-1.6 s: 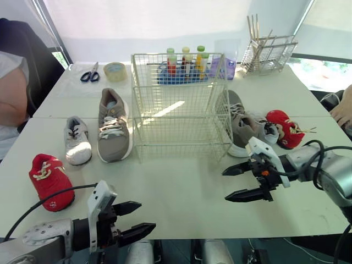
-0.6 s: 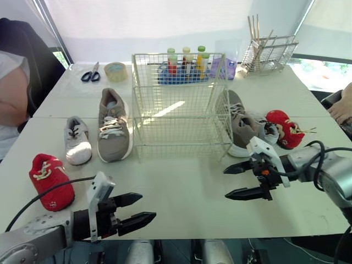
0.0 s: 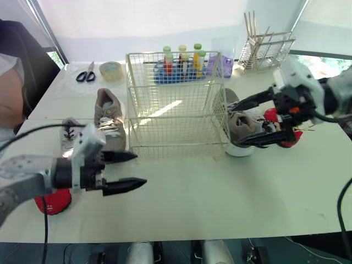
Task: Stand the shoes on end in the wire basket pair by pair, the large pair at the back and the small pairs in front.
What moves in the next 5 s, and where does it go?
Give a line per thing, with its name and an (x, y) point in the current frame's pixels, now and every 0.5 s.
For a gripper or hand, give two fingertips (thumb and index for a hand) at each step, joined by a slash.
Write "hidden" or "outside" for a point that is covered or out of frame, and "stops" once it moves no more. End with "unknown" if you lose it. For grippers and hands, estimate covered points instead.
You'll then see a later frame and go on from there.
white wire basket: (181, 107) (177, 108) (173, 109) (171, 111) stops
large grey sneaker: (236, 123) (236, 123) (236, 123) (236, 123) (236, 123) (236, 123) (236, 123) (235, 123) (232, 123) (229, 122) (240, 98)
left gripper: (138, 156)/(147, 181) (143, 155)/(153, 180) (148, 155)/(159, 178) (152, 154)/(163, 177) (156, 151)/(165, 175) (167, 138)/(170, 164) (172, 148)/(173, 172) (167, 155)/(173, 177) (168, 151)/(174, 173) (169, 146)/(176, 169) (169, 144)/(176, 166)
right gripper: (230, 109)/(238, 142) (219, 125)/(224, 148) (209, 140)/(211, 153) (200, 152)/(200, 159) (204, 135)/(204, 150) (240, 77)/(229, 94) (262, 88)/(242, 101) (257, 108)/(239, 113) (250, 114)/(238, 118) (243, 121)/(236, 124) (255, 101)/(250, 104)

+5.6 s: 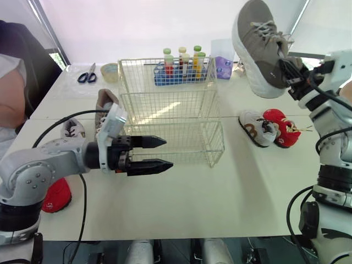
large grey sneaker: (262, 51) (272, 42) (285, 17) (204, 88) (201, 119) (200, 142) (202, 138) (199, 139) (199, 122) (206, 44) (212, 33)
left gripper: (167, 142)/(174, 164) (160, 134)/(167, 155) (119, 88)/(127, 100) (71, 37)/(76, 44) (110, 88)/(106, 103) (143, 129)/(134, 150) (147, 127)/(145, 148) (143, 136)/(145, 155) (150, 135)/(153, 141) (166, 77)/(172, 73) (177, 61)/(182, 54)
right gripper: (286, 57)/(279, 60) (288, 58)/(281, 62) outside (266, 56)/(265, 72) (252, 84)/(254, 99) (242, 106)/(245, 120) (242, 105)/(246, 118) (248, 94)/(253, 113) (269, 42)/(273, 87) (299, 45)/(294, 45) (276, 17)/(261, 22)

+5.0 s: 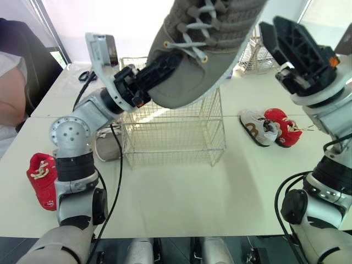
large grey sneaker: (212, 33) (221, 43) (225, 49) (223, 33) (214, 19) (198, 41) (201, 52) (204, 55) (201, 61) (198, 67) (201, 70)
left gripper: (177, 61)/(182, 54) (182, 74)/(189, 72) (185, 81)/(192, 84) (159, 73)/(169, 84) (118, 72)/(132, 89) (110, 89)/(125, 107) (115, 87)/(129, 104) (121, 87)/(134, 102) (124, 88)/(137, 103) (127, 89)/(140, 103) (113, 99)/(124, 109)
right gripper: (276, 17)/(261, 22) (264, 15)/(257, 21) (248, 17)/(246, 25) (234, 23)/(234, 31) outside (195, 41)/(207, 29) (200, 48)/(212, 33) (205, 49)/(217, 32) (205, 64)/(214, 38) (205, 79)/(212, 45) (207, 109)/(207, 73)

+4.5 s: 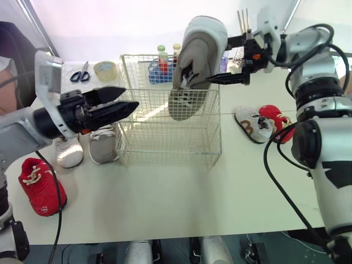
white wire basket: (171, 110) (173, 110) (176, 110) (179, 109) (180, 109) (184, 109) (188, 109) (184, 109) stops
large grey sneaker: (198, 67) (201, 70) (205, 72) (208, 74) (209, 74) (213, 74) (217, 74) (213, 73) stops
large grey sneaker: (112, 127) (112, 127) (112, 127) (112, 127) (112, 127) (126, 77) (146, 1) (167, 22) (164, 40) (161, 54) (156, 63)
left gripper: (127, 89)/(140, 103) (113, 99)/(124, 109) (100, 109)/(108, 115) (93, 117)/(99, 120) (112, 119)/(117, 122) outside outside (146, 12)/(157, 22) (138, 30)/(160, 43) (135, 37)/(164, 59) (133, 50)/(161, 72)
right gripper: (205, 79)/(212, 45) (207, 109)/(207, 73) (210, 139)/(203, 101) (210, 164)/(198, 125) (201, 171)/(194, 135) (215, 146)/(213, 112) (239, 106)/(244, 75) (247, 108)/(256, 78) (244, 108)/(253, 79) (238, 108)/(245, 81) (236, 104)/(245, 80)

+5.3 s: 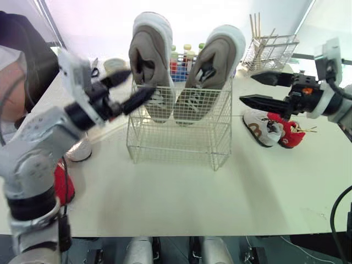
large grey sneaker: (153, 66) (153, 66) (152, 66) (150, 68) (150, 68) (150, 68) (145, 68) (147, 68) stops
small white shoe: (259, 128) (259, 128) (259, 128) (259, 128) (259, 128) (258, 125) (315, 45) (291, 44) (230, 107) (218, 116) (207, 97)
left gripper: (132, 71)/(156, 88) (153, 97)/(172, 116) (169, 121)/(182, 142) (175, 145)/(184, 164) (173, 149)/(184, 172) (169, 147)/(181, 169) (149, 99)/(157, 109) (136, 71)/(143, 74) (148, 82)/(162, 89) (177, 122)/(185, 127) (169, 109)/(177, 111)
right gripper: (239, 98)/(250, 76) (248, 91)/(264, 73) (258, 98)/(280, 87) (270, 127)/(298, 126) (253, 134)/(276, 131) (248, 127)/(267, 128) (311, 62)/(326, 55) (302, 63)/(314, 47) (249, 116)/(256, 79) (238, 123)/(242, 88) (254, 106)/(242, 71)
human hand on the right: outside outside outside (318, 103)/(328, 116) (318, 104)/(328, 116) (320, 106)/(328, 118) (322, 103)/(331, 116) (328, 106)/(336, 118) (338, 112)/(343, 123) (332, 109)/(335, 117) (334, 113)/(339, 120)

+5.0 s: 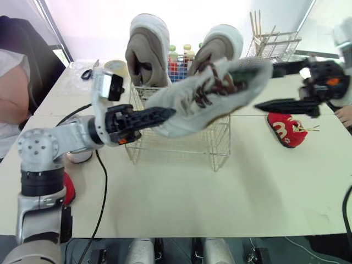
small white shoe: (207, 97) (200, 38) (205, 50) (207, 54) (215, 71) (217, 89) (204, 105) (198, 112) stops
left gripper: (169, 109)/(177, 111) (169, 64)/(174, 61) (176, 76)/(182, 74) (171, 86)/(185, 85) (149, 106)/(160, 117) (136, 117)/(143, 134) (137, 117)/(144, 133) (118, 98)/(127, 109) (90, 79)/(101, 81) (83, 103)/(91, 105) (75, 127)/(80, 129)
right gripper: (254, 106)/(242, 71) (222, 72)/(233, 70) (227, 60)/(232, 46) (226, 52)/(229, 35) (223, 69)/(224, 60) (218, 89)/(217, 84) (216, 100)/(219, 86) (238, 82)/(241, 65) (260, 62)/(261, 46) (229, 114)/(228, 89) (198, 165)/(195, 131)

